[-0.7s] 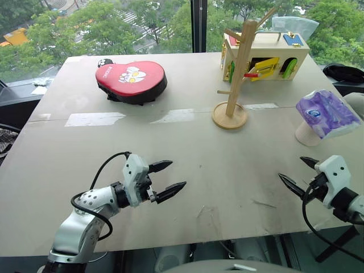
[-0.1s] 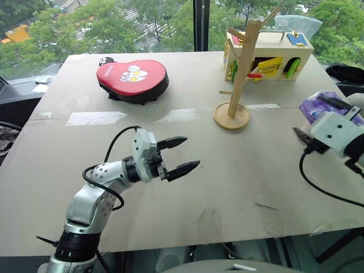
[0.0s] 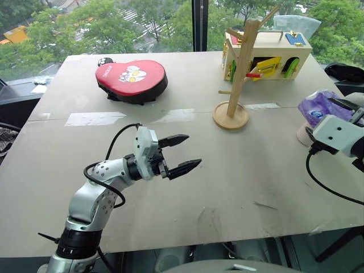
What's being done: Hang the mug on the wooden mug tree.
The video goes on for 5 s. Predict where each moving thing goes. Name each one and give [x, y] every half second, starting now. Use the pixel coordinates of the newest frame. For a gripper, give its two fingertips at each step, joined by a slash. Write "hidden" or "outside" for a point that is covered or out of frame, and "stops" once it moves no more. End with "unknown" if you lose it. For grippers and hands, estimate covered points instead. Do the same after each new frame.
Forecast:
purple tissue pack: [329, 114] [329, 112] [333, 101] [344, 93] [356, 112] [350, 138] [348, 140] stops
pale pink mug: [318, 126] [318, 126] [318, 126] [318, 126] [318, 126] [318, 126] [315, 125] [308, 124] [304, 122] [301, 121] [299, 121]
left gripper: [189, 136]/[202, 160] [191, 140]/[203, 164] [194, 140]/[206, 166] [198, 138]/[209, 165] [199, 136]/[211, 163] [201, 136]/[213, 162] [200, 138]/[212, 164] [198, 144]/[209, 170] [198, 145]/[210, 172] [199, 146]/[211, 175] [198, 143]/[211, 170]
right gripper: [328, 98]/[305, 127] [331, 104]/[312, 124] [336, 98]/[321, 113] [345, 93]/[333, 105] [356, 112]/[345, 122] [348, 135]/[333, 144] [348, 124]/[326, 134] [344, 119]/[318, 134] [335, 117]/[315, 130] [327, 114]/[312, 126] [317, 115]/[312, 122]

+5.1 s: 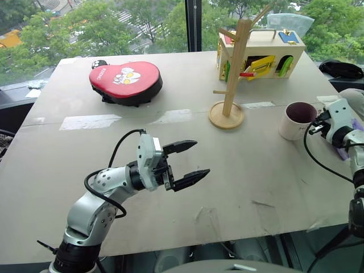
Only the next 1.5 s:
pale pink mug: [298, 121] [276, 99] [253, 88] [241, 94]
left gripper: [197, 142]/[210, 169] [188, 139]/[203, 165] [178, 136]/[195, 160] [171, 137]/[190, 158]
right gripper: [316, 115]/[312, 122] [292, 83]/[290, 90] [269, 67]/[267, 75] [268, 69]/[257, 88]

